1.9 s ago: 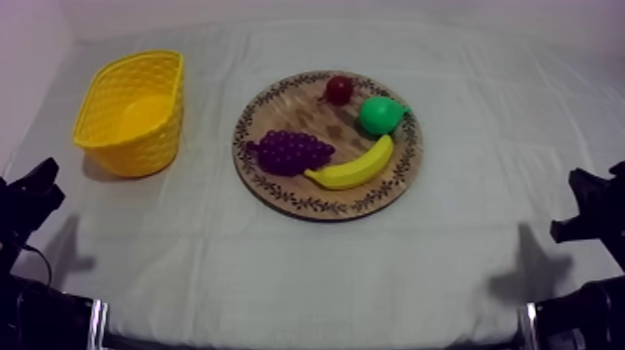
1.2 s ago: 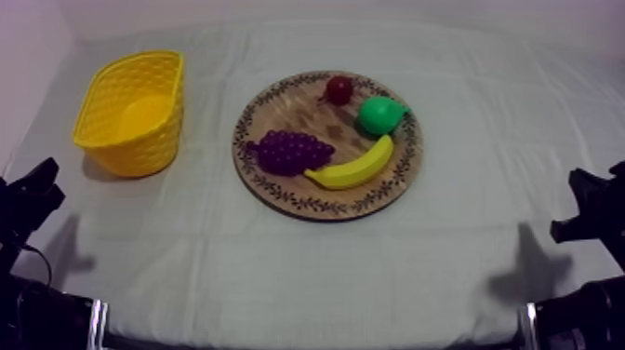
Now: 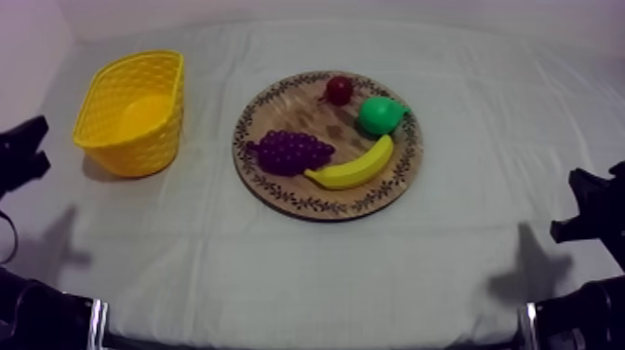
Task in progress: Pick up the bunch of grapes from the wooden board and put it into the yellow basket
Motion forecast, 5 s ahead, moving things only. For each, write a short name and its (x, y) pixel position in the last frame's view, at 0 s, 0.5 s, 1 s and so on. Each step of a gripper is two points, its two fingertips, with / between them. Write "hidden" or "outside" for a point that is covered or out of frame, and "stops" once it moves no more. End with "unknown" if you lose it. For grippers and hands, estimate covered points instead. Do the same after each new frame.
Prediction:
robot's left gripper: (47, 137)/(47, 137) (40, 42)/(40, 42) outside outside outside (230, 37)/(230, 37) (221, 73)/(221, 73) (211, 89)/(212, 90) (203, 86)/(211, 145) (203, 91)/(217, 155) (239, 110)/(251, 172)

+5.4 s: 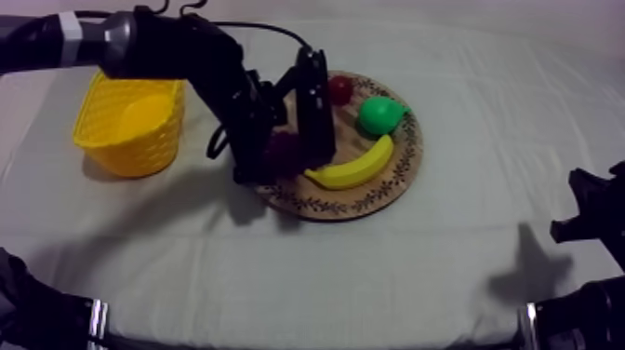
purple bunch of grapes: (290, 153) (290, 153) (290, 153) (290, 152) (290, 151) (282, 140) (263, 115) (229, 91) (175, 68) (120, 46) (119, 86)
robot's left gripper: (259, 126)/(270, 185) (271, 132)/(283, 188) (274, 132)/(288, 186) (275, 133)/(290, 186) (276, 139)/(290, 178) (274, 137)/(289, 175) (267, 114)/(288, 155) (191, 68)/(223, 105) (93, 94)/(129, 115) (87, 53)/(125, 61) (105, 94)/(141, 101)

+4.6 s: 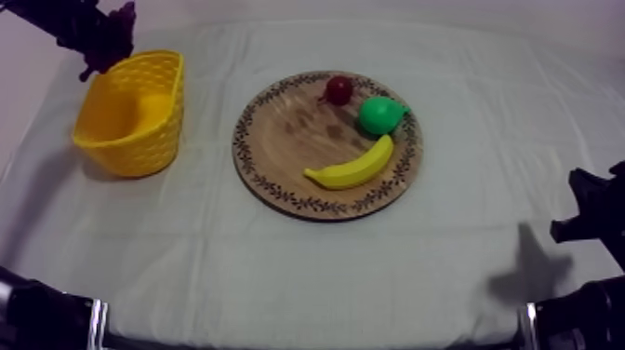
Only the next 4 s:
purple bunch of grapes: (109, 41) (126, 93) (147, 122) (126, 135) (132, 133) (139, 132) stops
robot's left gripper: (92, 52)/(130, 60) (107, 96)/(143, 104) (104, 87)/(153, 95) (86, 93)/(128, 95) (84, 130)/(87, 130) (80, 183)/(80, 183) (76, 196)/(77, 196) (63, 179)/(63, 179) (60, 176)/(60, 176)

